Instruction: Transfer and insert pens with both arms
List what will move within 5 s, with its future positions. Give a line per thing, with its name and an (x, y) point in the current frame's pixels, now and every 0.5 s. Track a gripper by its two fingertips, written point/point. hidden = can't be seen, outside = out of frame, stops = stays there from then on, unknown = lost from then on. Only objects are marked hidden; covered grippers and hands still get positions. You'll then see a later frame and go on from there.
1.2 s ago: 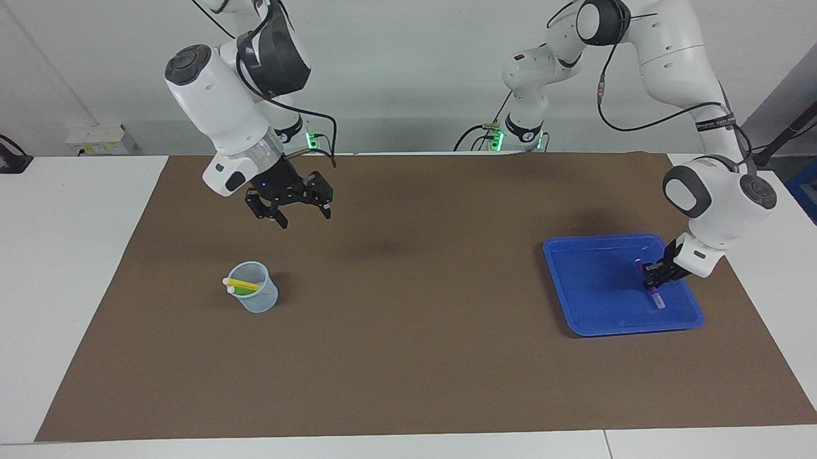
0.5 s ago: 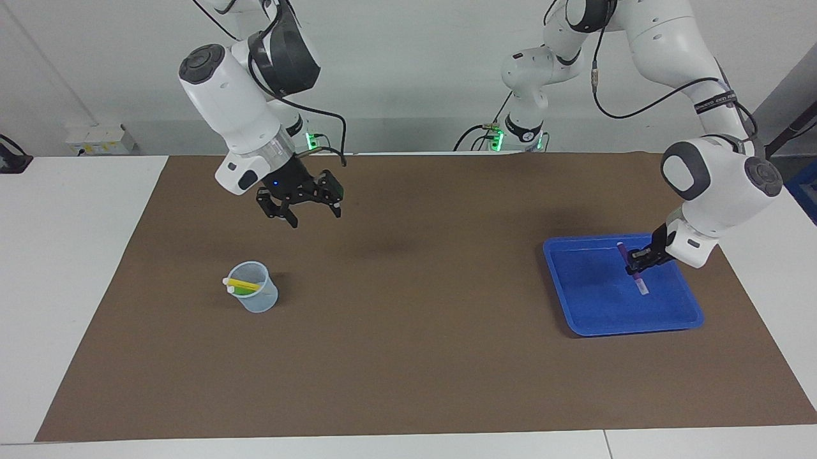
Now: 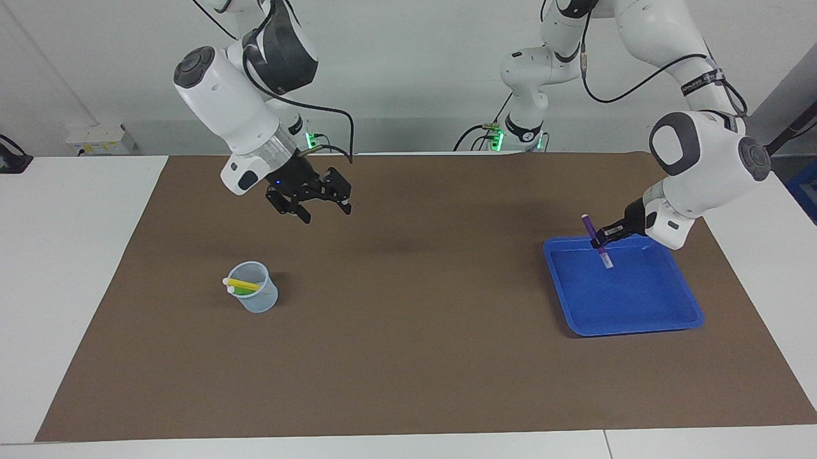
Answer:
purple pen: (597, 241) (555, 223) (519, 214) (488, 209) (474, 208) (471, 207) (465, 206) (461, 205) (454, 207) (418, 217) (331, 238)
robot's left gripper: (594, 245)/(599, 244) (552, 229)/(556, 226) (516, 220)/(518, 215) (481, 215)/(482, 210) (476, 216)/(477, 210) (472, 214)/(473, 208) (463, 211)/(464, 205) (463, 211)/(464, 205) (462, 211)/(463, 205) (464, 220)/(468, 197) (487, 228)/(498, 200)
robot's right gripper: (311, 220)/(348, 211) (351, 210)/(386, 205) (403, 196)/(436, 193) (452, 188)/(486, 181) (435, 200)/(471, 191) (437, 201)/(468, 193) (444, 200)/(465, 195) (452, 199)/(459, 198) (451, 200)/(458, 198) (418, 207)/(425, 206) (328, 232)/(336, 230)

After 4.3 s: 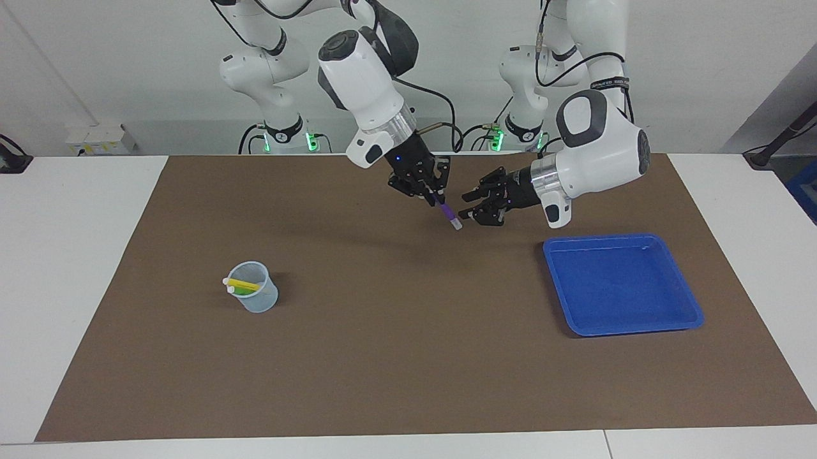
purple pen: (444, 210) (357, 231) (271, 253) (245, 259) (249, 264) (250, 275) (255, 279) stops
robot's left gripper: (462, 217)/(465, 200) (477, 226)/(485, 196) (500, 227)/(519, 208) (529, 229)/(561, 219) (542, 233)/(578, 229) (569, 237)/(607, 236) (611, 237)/(649, 238) (617, 215)/(657, 215) (627, 200)/(670, 201) (628, 200)/(671, 201) (594, 196)/(639, 201)
robot's right gripper: (433, 204)/(440, 202) (362, 224)/(370, 222) (259, 248)/(268, 245) (231, 254)/(239, 252) (237, 256)/(245, 254) (236, 266)/(244, 263) (224, 264)/(256, 256) (211, 226)/(255, 218) (201, 180)/(247, 173) stops

